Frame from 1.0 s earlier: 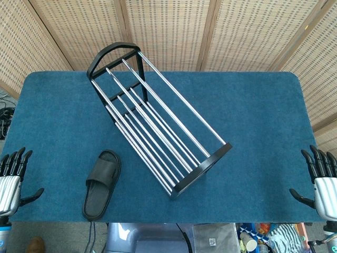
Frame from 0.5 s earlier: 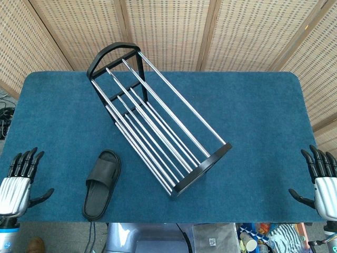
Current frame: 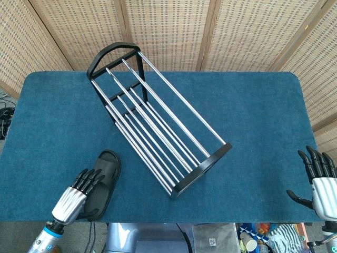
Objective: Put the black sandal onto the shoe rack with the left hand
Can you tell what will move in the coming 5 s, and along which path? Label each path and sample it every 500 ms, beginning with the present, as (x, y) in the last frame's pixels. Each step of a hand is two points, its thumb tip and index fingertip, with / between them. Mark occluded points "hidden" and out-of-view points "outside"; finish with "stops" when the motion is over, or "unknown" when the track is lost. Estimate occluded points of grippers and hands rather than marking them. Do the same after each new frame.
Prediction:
black sandal: (102, 184) (102, 184) (100, 182) (98, 179) (98, 179) (97, 178) (95, 173) (93, 172) (93, 172) (93, 170) (90, 171)
left robot hand: (98, 210)/(104, 176) (108, 215)/(110, 187) (99, 210)/(100, 180) (80, 195)/(78, 161) (79, 196)/(75, 162) (87, 207)/(85, 173) (82, 197)/(78, 164) (80, 191)/(78, 156) (84, 188)/(83, 155) (86, 187)/(88, 161) (82, 187)/(85, 160)

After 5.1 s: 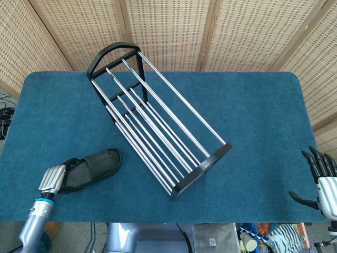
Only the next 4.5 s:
black sandal: (89, 171) (84, 158) (93, 144) (108, 134) (123, 131) (131, 126) (134, 125) stops
left robot hand: (81, 188)/(84, 160) (77, 173)/(79, 147) (86, 160)/(88, 133) (100, 151)/(102, 125) (113, 149)/(113, 123) (120, 145)/(117, 120) (123, 144)/(118, 119) (122, 147)/(115, 119) (118, 151)/(111, 119) (94, 160)/(88, 125)

